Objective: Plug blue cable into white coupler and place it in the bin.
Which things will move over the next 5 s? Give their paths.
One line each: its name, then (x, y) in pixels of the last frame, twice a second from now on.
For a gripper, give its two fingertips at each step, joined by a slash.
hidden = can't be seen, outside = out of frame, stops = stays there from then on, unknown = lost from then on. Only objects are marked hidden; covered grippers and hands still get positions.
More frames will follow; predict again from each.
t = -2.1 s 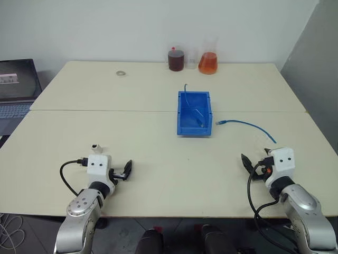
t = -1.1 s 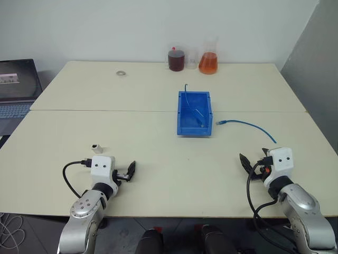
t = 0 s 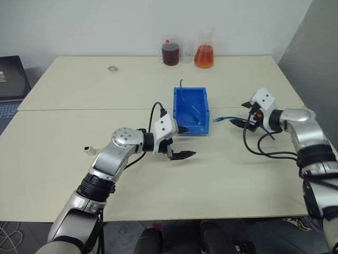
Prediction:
blue network cable: (245, 122) (246, 122) (244, 121) (243, 121) (240, 123) (237, 130) (238, 152) (230, 166) (200, 163) (181, 159) (177, 162)
left gripper: (189, 130)/(196, 153) (181, 138)/(192, 159) (173, 139)/(185, 158) (168, 139)/(181, 157) (168, 139)/(181, 157) (168, 145)/(181, 165) (159, 162)/(170, 184) (155, 166)/(165, 188) (134, 173)/(148, 192) (124, 172)/(142, 186) (124, 166)/(141, 179)
right gripper: (229, 121)/(241, 105) (226, 132)/(237, 115) (233, 128)/(246, 113) (243, 125)/(255, 114) (243, 126)/(247, 123) (244, 134)/(246, 132) (245, 155)/(246, 153) (237, 166)/(238, 164) (207, 164)/(209, 162) (189, 161)/(190, 158) (185, 166)/(188, 156)

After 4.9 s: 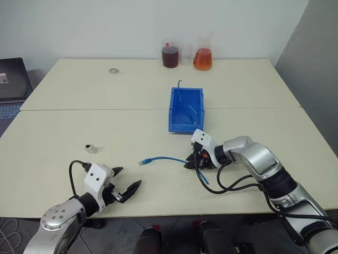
blue network cable: (177, 162) (178, 162) (178, 162) (178, 162) (194, 140) (221, 101) (243, 83) (248, 77) (249, 75) (249, 72) (244, 73)
left gripper: (124, 168)/(142, 180) (124, 161)/(140, 176) (142, 149)/(149, 169) (146, 156)/(148, 170) (157, 146)/(159, 153) (175, 120)/(177, 124) (188, 121)/(190, 124) (192, 126)/(194, 129) (192, 126)/(195, 131) (192, 126)/(196, 133) (164, 135)/(173, 143)
right gripper: (183, 166)/(186, 159) (192, 164)/(197, 144) (199, 166)/(202, 142) (202, 167)/(206, 143) (198, 158)/(204, 137) (191, 142)/(200, 126) (194, 121)/(200, 113) (194, 120)/(197, 115) (191, 123)/(194, 119) (188, 125)/(190, 123) (188, 124)/(189, 123)

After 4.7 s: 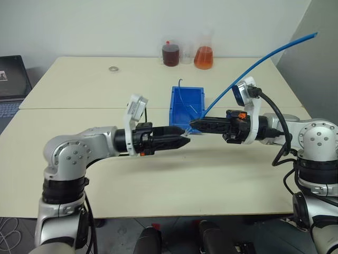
blue network cable: (248, 72) (242, 74) (236, 77) (231, 79) (231, 79) (231, 79) (234, 78) (226, 96) (211, 126) (199, 151) (199, 157)
white coupler: hidden hidden hidden (95, 145) (98, 144) (99, 144) (143, 147) (164, 153) (172, 161) (177, 167) (176, 167)
left gripper: (186, 131)/(191, 140) (149, 138)/(160, 145) (111, 145)/(130, 149) (82, 150)/(107, 151) (90, 143)/(111, 145) (97, 142)/(108, 144) (143, 145)/(150, 151) (166, 151)/(170, 158) (174, 158)/(177, 167) (180, 165)/(183, 174) (179, 165)/(181, 174)
right gripper: (189, 124)/(190, 123) (187, 125)/(188, 123) (184, 125)/(185, 123) (182, 125)/(183, 123) (182, 124)/(184, 122) (182, 124)/(184, 122) (186, 123)/(187, 121) (184, 132)/(185, 130) (180, 149)/(180, 146) (176, 163)/(176, 159) (174, 164)/(174, 160)

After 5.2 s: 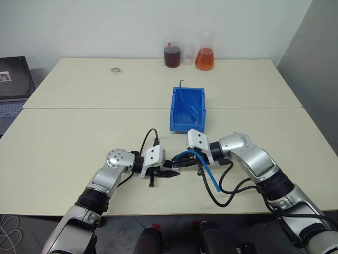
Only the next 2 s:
blue network cable: (200, 161) (199, 166) (198, 164) (202, 108) (203, 92)
white coupler: (175, 167) (174, 168) (175, 169) (179, 133) (189, 120)
left gripper: (178, 165)/(181, 174) (177, 166)/(180, 174) (176, 166)/(180, 178) (159, 134)/(169, 151) (151, 122)/(168, 135)
right gripper: (173, 165)/(172, 160) (172, 166)/(172, 161) (173, 165)/(172, 161) (181, 124)/(181, 121) (189, 104)/(190, 102)

